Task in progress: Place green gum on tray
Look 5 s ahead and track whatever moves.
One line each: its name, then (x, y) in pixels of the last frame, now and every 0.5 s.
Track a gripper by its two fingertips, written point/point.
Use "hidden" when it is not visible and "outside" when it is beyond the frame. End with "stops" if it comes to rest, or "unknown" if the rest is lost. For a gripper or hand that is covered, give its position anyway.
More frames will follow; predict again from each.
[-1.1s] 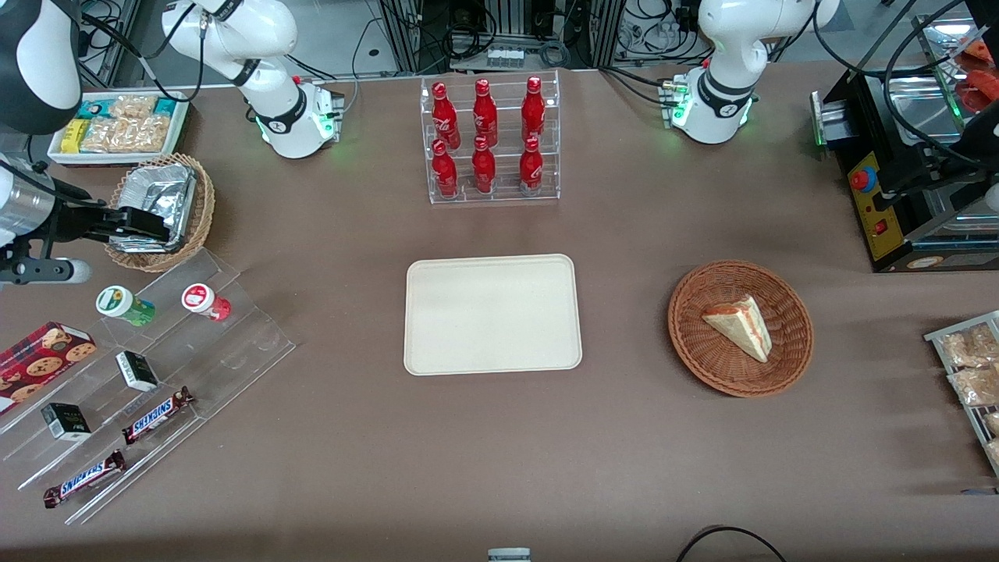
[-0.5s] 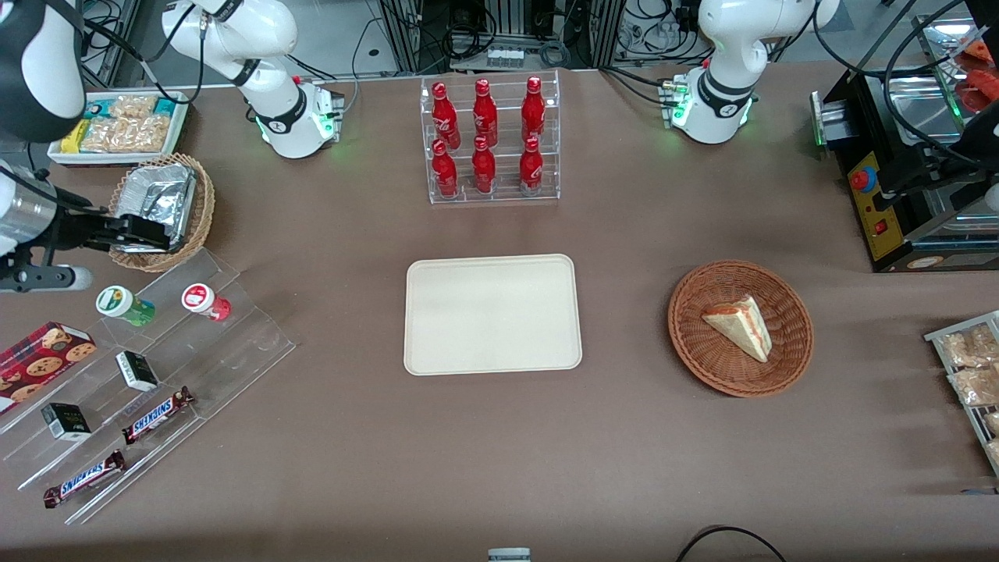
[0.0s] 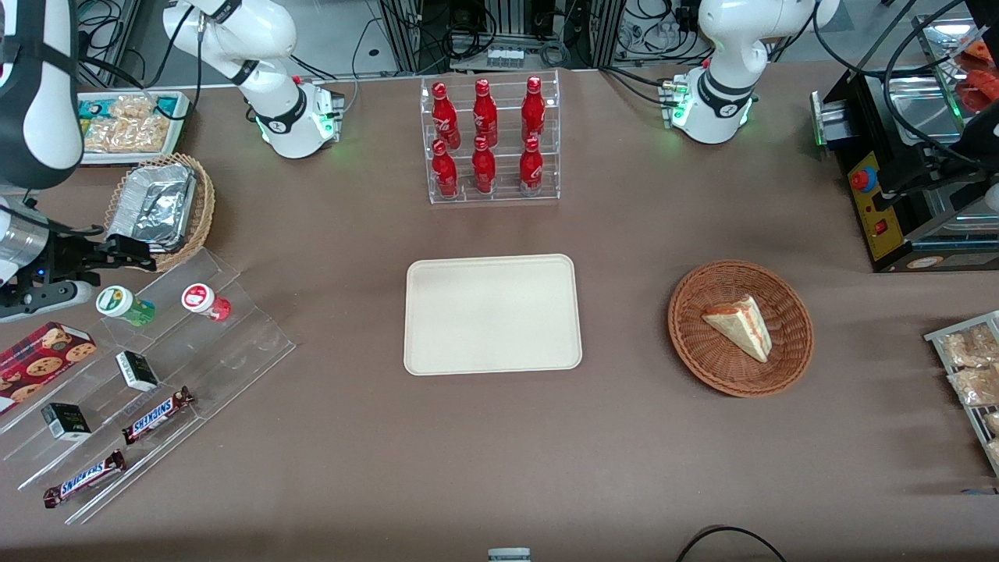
green gum bottle with white lid: (125, 306) (125, 306) (125, 306) (125, 306) (125, 306) (126, 302) (139, 302) (208, 306) (291, 300) hidden hidden
gripper: (100, 281)/(152, 267) (84, 300)/(130, 271) (88, 317)/(129, 283) (94, 321)/(134, 288) (101, 318)/(137, 288) (112, 311)/(135, 291) (111, 310)/(137, 289) (185, 315)/(211, 297) (275, 303)/(302, 291) (355, 301)/(382, 294) (414, 306)/(441, 302)

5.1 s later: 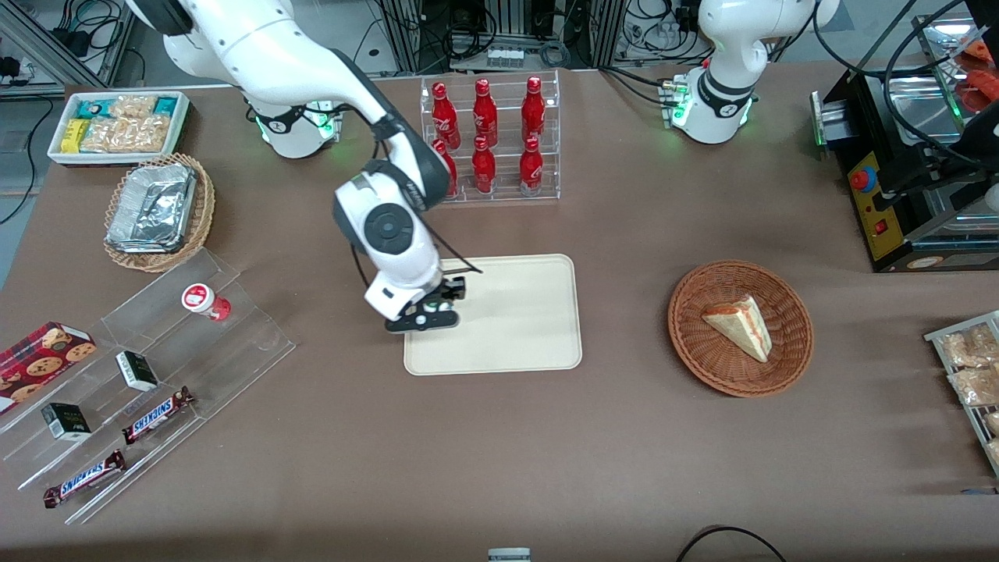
gripper: (425, 305)/(451, 302) (460, 300)/(486, 299) (475, 300)/(500, 300) (474, 303)/(502, 303) (470, 303)/(510, 301) (465, 301)/(506, 296) (430, 279)/(475, 270) (382, 265)/(430, 252) (329, 268)/(380, 254) (239, 289)/(292, 281) (162, 288)/(214, 286)

